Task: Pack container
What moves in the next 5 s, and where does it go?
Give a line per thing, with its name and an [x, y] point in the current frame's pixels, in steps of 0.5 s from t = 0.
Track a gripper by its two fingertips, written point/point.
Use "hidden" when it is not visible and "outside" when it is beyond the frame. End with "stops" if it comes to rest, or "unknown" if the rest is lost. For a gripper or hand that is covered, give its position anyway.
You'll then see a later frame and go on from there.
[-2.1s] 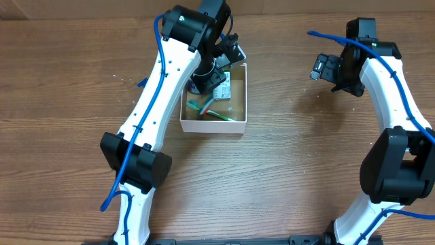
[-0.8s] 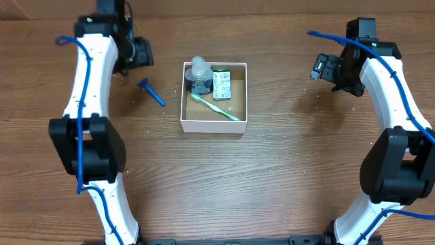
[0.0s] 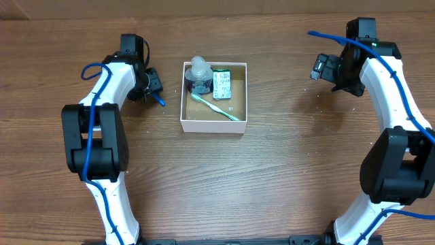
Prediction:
blue razor: [152, 92] [149, 97] [158, 100] [195, 82] [208, 98] [213, 116] stops
robot's left gripper: [144, 93]/[157, 88] [149, 97]/[150, 96] [145, 83]/[146, 83] [204, 67]/[204, 68] [217, 89]/[218, 90] [214, 93]/[221, 106] [224, 85]/[232, 99] [159, 40]/[194, 61] [85, 45]/[132, 46] [81, 44]/[128, 45] [79, 15]/[127, 15]

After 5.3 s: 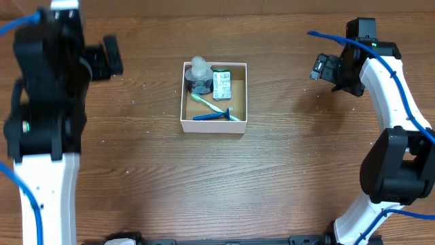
robot's left gripper: [62, 47]/[110, 42] [79, 115]/[123, 111] [98, 137]/[139, 137] [105, 139]/[144, 139] [108, 145]/[145, 143] stops
robot's right gripper: [315, 76]/[345, 87] [315, 76]/[345, 87] [315, 75]/[345, 87] [315, 75]/[345, 87] [315, 75]/[345, 87] [315, 75]/[345, 87] [332, 51]/[367, 64] [380, 53]/[426, 66] [337, 109]/[376, 106] [322, 129]/[357, 124] [323, 132]/[356, 133]

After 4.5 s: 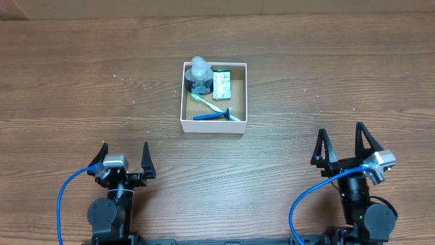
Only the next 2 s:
robot's right gripper: [322, 129]/[357, 124] [323, 132]/[356, 133] [319, 135]/[351, 138] stops

